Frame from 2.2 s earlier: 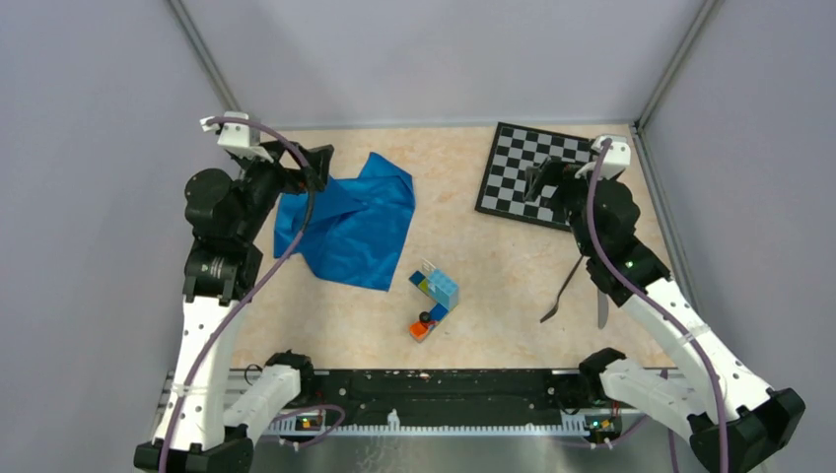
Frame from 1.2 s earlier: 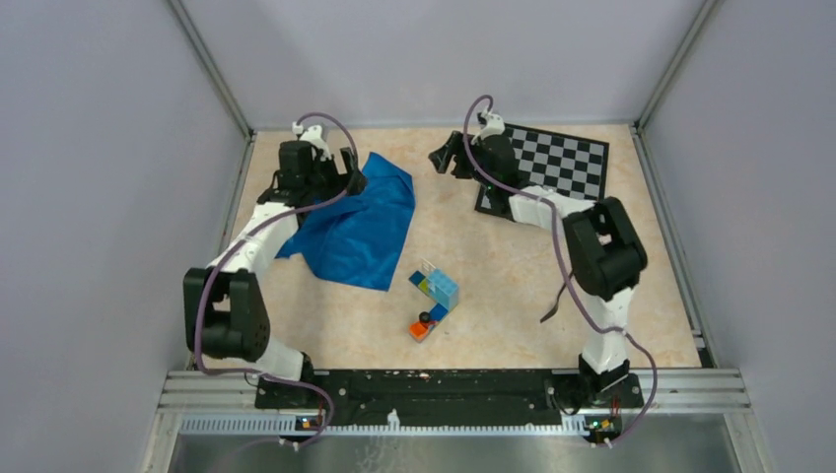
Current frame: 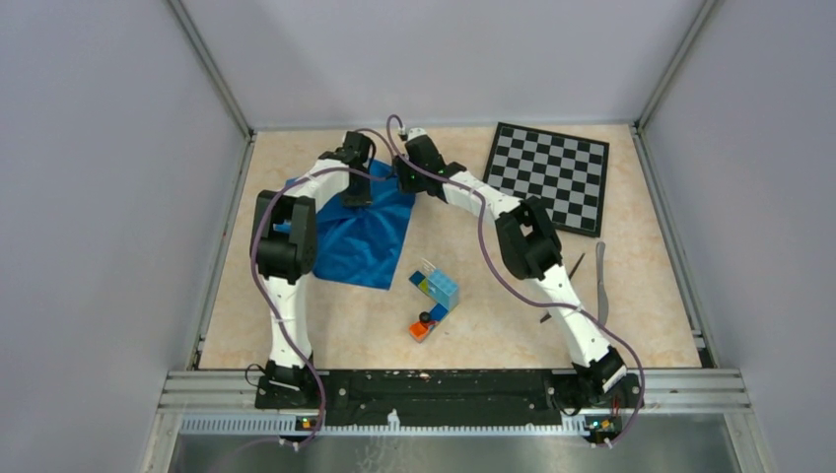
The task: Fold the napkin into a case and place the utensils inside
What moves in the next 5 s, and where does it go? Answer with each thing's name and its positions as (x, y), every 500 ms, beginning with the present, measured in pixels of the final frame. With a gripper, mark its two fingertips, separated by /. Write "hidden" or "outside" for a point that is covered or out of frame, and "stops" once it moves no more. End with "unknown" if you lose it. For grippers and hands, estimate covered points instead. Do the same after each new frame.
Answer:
blue cloth napkin: (350, 223) (352, 222) (359, 220) (363, 223) (365, 223) (367, 223) (367, 215) (367, 209) stops
robot's left gripper: (355, 209)/(361, 208) (336, 190)/(336, 190) (356, 193)/(359, 191) (333, 186)/(357, 175) (361, 207)/(385, 208) (366, 218)/(380, 220) (362, 210)/(362, 210) (341, 185)/(341, 185) (341, 184)/(341, 184) (336, 181)/(336, 181) (334, 176)/(334, 176)
robot's right gripper: (400, 187)/(410, 184) (445, 187)/(445, 187) (414, 210)/(432, 207) (405, 220)/(422, 221) (406, 222)/(420, 223) (410, 214)/(421, 216) (412, 192)/(415, 193) (446, 163)/(463, 166) (413, 211)/(441, 210) (416, 239)/(442, 238) (418, 242)/(439, 241)

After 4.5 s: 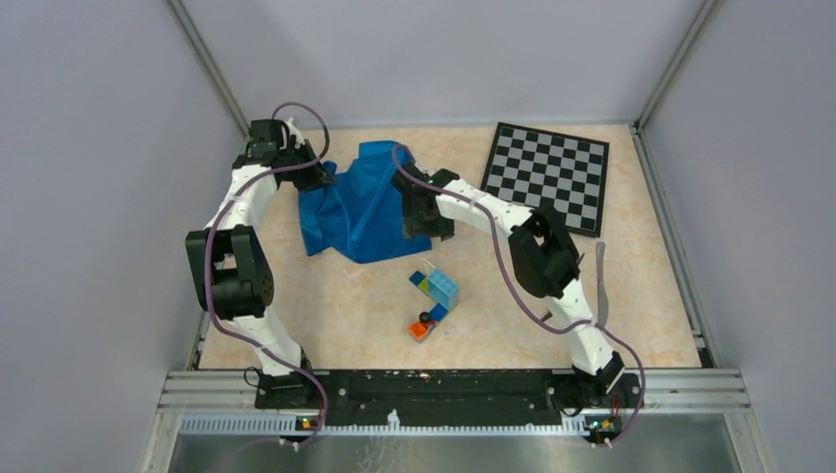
blue cloth napkin: (366, 208) (365, 207) (364, 206) (363, 197) (350, 162) (332, 168) (329, 199) (337, 216) (344, 231) stops
colourful toy block model: (434, 299) (434, 299) (434, 299) (434, 299) (434, 299) (434, 299) (434, 299) (434, 299) (434, 300) (445, 304) (455, 308)
robot's left gripper: (335, 181)/(335, 181) (334, 176)/(334, 176) (332, 174)/(332, 174) (315, 163)/(315, 163) (250, 92)/(250, 92) (141, 107)/(141, 107) (226, 140)/(226, 140) (228, 193)/(250, 167) (263, 209)/(289, 188) (268, 228)/(298, 211) (277, 237)/(306, 220)
robot's right gripper: (416, 240)/(441, 239) (418, 242)/(439, 242) (423, 241)/(423, 241) (429, 201)/(430, 201) (452, 74)/(452, 74) (476, 62)/(476, 62) (411, 86)/(411, 86) (397, 130)/(426, 129) (374, 211)/(404, 200) (394, 303)/(421, 284) (437, 303)/(465, 285)

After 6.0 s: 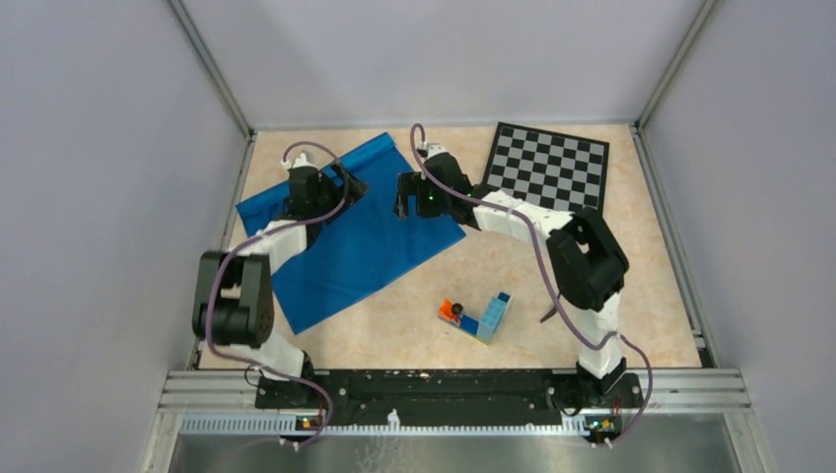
blue cloth napkin: (344, 229) (344, 229) (344, 220) (323, 211) (323, 210) (333, 218) (351, 230) (348, 227) (349, 238) stops
robot's left gripper: (344, 204)/(365, 186) (339, 178)/(355, 156) (311, 137)/(327, 117) (291, 124)/(314, 107) (362, 208)/(383, 193) (385, 238)/(407, 224) (387, 259)/(412, 248) (371, 245)/(397, 234) (358, 240)/(384, 226) (364, 194)/(387, 178) (370, 170)/(393, 157)
robot's right gripper: (395, 210)/(425, 206) (407, 216)/(433, 218) (409, 214)/(435, 217) (408, 217)/(433, 217) (395, 197)/(415, 197) (404, 201)/(421, 202) (432, 227)/(450, 229) (430, 238)/(447, 243) (426, 256)/(445, 258) (425, 256)/(444, 257) (412, 258)/(431, 258)

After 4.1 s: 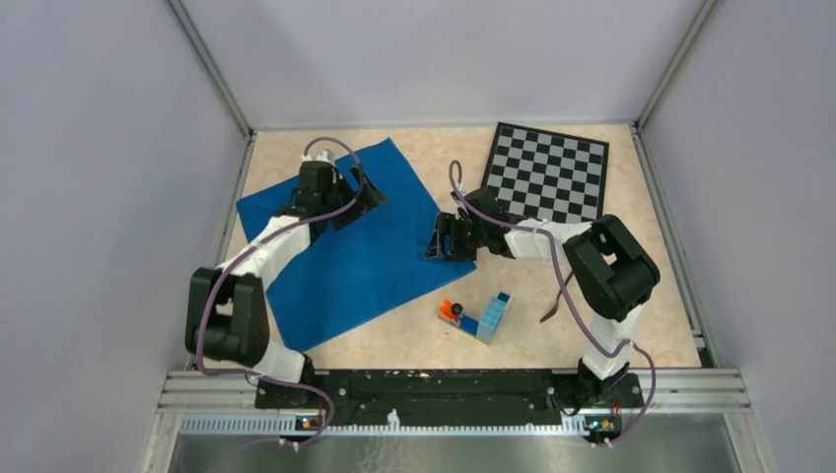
robot's left gripper: (360, 215)/(384, 199) (364, 191)/(388, 176) (370, 165)/(393, 154) (370, 175)/(392, 164) (348, 178)/(375, 175) (333, 206)/(364, 207) (331, 205)/(363, 207) (331, 206)/(362, 208) (324, 219)/(356, 214) (325, 314)/(344, 289) (327, 341)/(335, 321)
robot's right gripper: (425, 256)/(444, 258) (424, 257)/(442, 258) (410, 257)/(428, 257) (427, 246)/(453, 241) (461, 237)/(492, 238) (464, 246)/(485, 247) (462, 256)/(479, 256) (466, 260)/(474, 260) (469, 257)/(470, 257) (466, 236)/(466, 236) (468, 237)/(469, 237)

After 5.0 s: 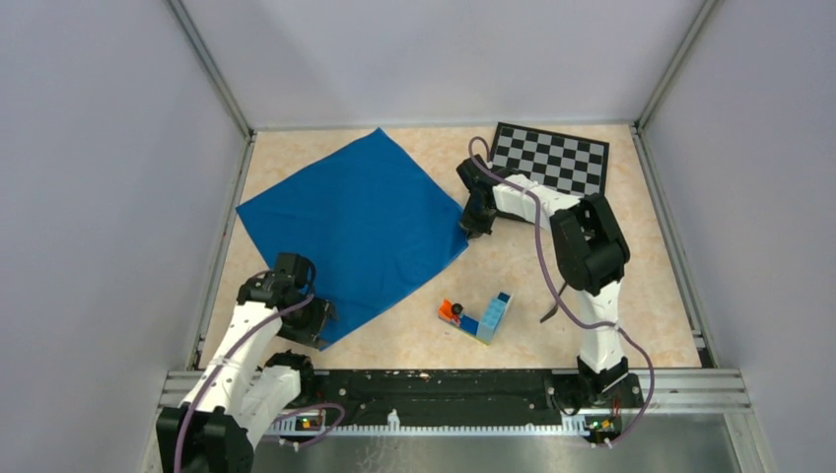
robot's left gripper: (327, 341)/(334, 321) (319, 348)/(326, 328) (321, 344)/(324, 325) (326, 338)/(331, 315) (319, 323)/(328, 297) (320, 338)/(325, 323) (324, 341)/(328, 326) (333, 312)/(345, 290) (324, 257)/(343, 232) (350, 194)/(370, 175) (371, 165)/(390, 150)

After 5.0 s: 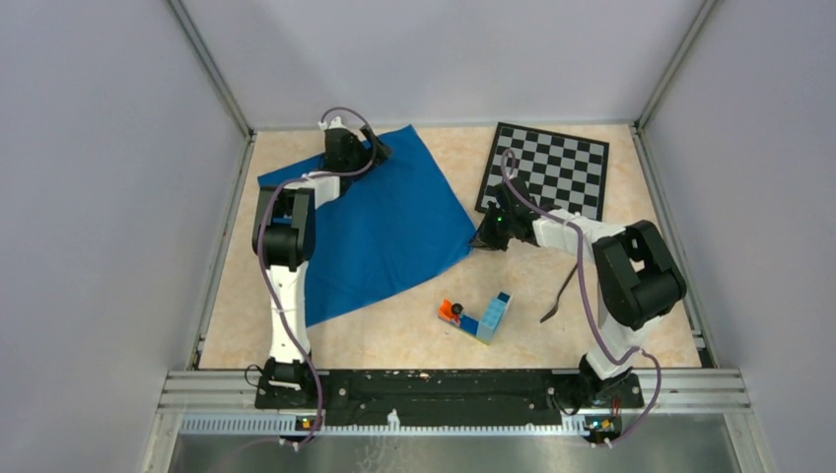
blue cloth napkin: (366, 222) (368, 222) (372, 221) (372, 221) (372, 221) (372, 221) (374, 220) (373, 214) (365, 212) (379, 242) (366, 212)
robot's left gripper: (372, 165)/(391, 150) (342, 205)/(369, 190) (323, 318)/(331, 307) (328, 335)/(335, 323) (326, 331)/(334, 317) (326, 333)/(335, 318) (331, 321)/(331, 321) (297, 238)/(297, 238) (186, 165)/(186, 165) (258, 144)/(258, 144) (267, 177)/(267, 177)
robot's right gripper: (471, 243)/(471, 244) (470, 234)/(471, 234) (481, 222)/(481, 222) (480, 220)/(481, 220) (480, 220)/(481, 220) (481, 220)/(481, 220) (480, 220)/(481, 220) (470, 202)/(471, 202) (509, 123)/(510, 123) (446, 105)/(446, 105) (422, 134)/(423, 134)

